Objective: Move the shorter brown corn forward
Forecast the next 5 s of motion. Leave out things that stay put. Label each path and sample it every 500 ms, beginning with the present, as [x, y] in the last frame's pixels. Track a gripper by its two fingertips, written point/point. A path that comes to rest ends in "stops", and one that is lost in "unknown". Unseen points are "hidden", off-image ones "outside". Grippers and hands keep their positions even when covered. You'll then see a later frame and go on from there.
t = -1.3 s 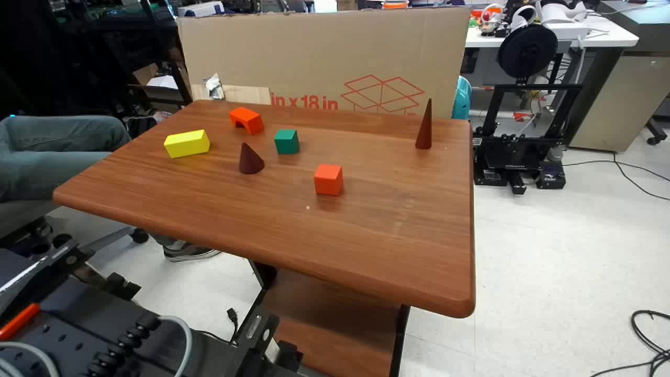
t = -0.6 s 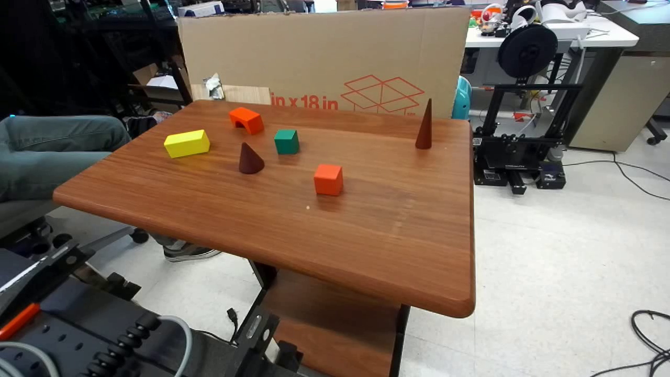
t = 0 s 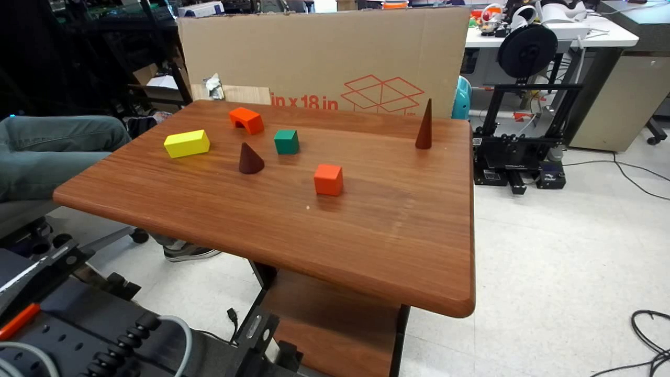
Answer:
short brown cone: [250, 160] [250, 160] [250, 160] [250, 160] [250, 160] [247, 159] [252, 151] [267, 127] [301, 103] [330, 115] [343, 126]
gripper: outside outside outside [245, 92]/[179, 94] [264, 141]/[211, 145] [263, 165]/[226, 167] [265, 160]/[243, 161] [280, 133]/[256, 131] [318, 105]/[294, 104] [348, 125]/[325, 125] [357, 137]/[336, 136]

